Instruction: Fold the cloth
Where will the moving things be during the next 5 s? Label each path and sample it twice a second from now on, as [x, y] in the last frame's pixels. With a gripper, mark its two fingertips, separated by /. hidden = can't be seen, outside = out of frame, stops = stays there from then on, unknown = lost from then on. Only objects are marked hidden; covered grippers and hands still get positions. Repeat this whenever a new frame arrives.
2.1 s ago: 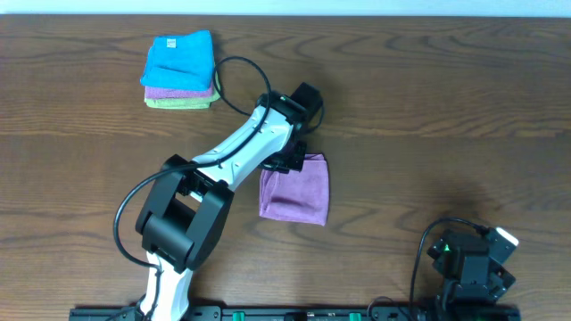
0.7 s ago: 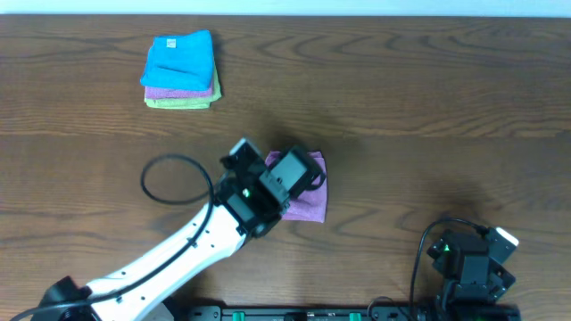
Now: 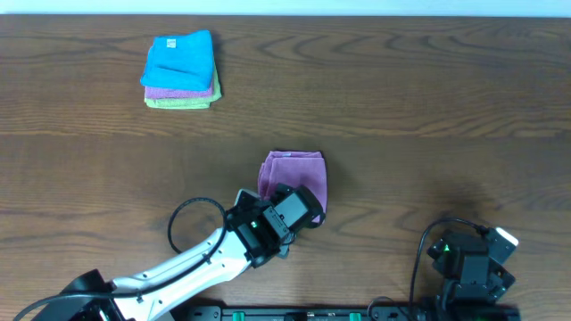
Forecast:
purple cloth: [293, 186] [293, 186] [292, 182] [290, 175] [267, 154] [218, 104] [190, 67] [186, 55] [185, 49] stops
robot's left gripper: [283, 234]/[298, 196] [285, 236]/[299, 200] [291, 217]/[303, 185] [285, 200]/[286, 199] [272, 155]/[272, 154] [212, 94]/[212, 93] [185, 54]/[185, 53] [173, 24]/[173, 23] [180, 17]/[180, 16] [176, 13]/[177, 12] [179, 39]/[180, 39]

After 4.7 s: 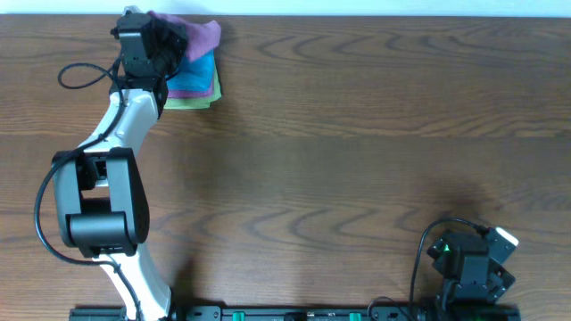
purple cloth: [183, 40] [185, 50] [186, 54] [186, 54] [187, 55] [189, 56] [187, 56] stops
robot's left gripper: [180, 28]/[181, 28] [172, 55]/[179, 42] [166, 65]/[176, 37] [178, 67]/[179, 62] [180, 68]/[181, 64] [185, 79]/[191, 53] [173, 97]/[184, 60] [128, 104]/[162, 73] [90, 200]/[145, 185] [135, 231]/[181, 228] [138, 237]/[183, 234]

